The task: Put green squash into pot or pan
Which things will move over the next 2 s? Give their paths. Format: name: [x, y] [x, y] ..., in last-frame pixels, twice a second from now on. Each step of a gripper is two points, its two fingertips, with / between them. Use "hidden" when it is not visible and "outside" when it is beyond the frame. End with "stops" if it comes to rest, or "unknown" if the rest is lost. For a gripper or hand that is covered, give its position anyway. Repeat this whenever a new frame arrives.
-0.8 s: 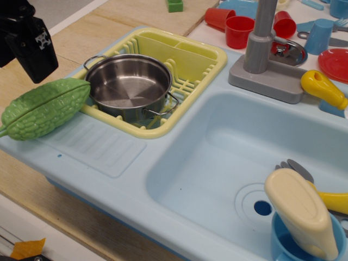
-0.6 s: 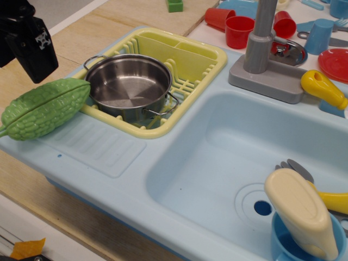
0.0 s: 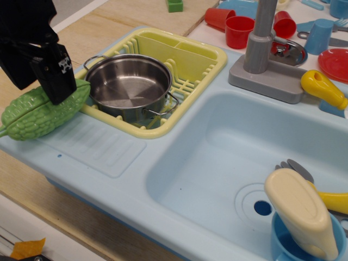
green bumpy squash: [45, 108] [42, 101] [72, 77] [102, 58] [117, 57]
black gripper: [64, 98]/[28, 85] [71, 108]/[36, 92] [100, 86]/[66, 69] [128, 68]/[95, 50] [141, 66]/[111, 49]

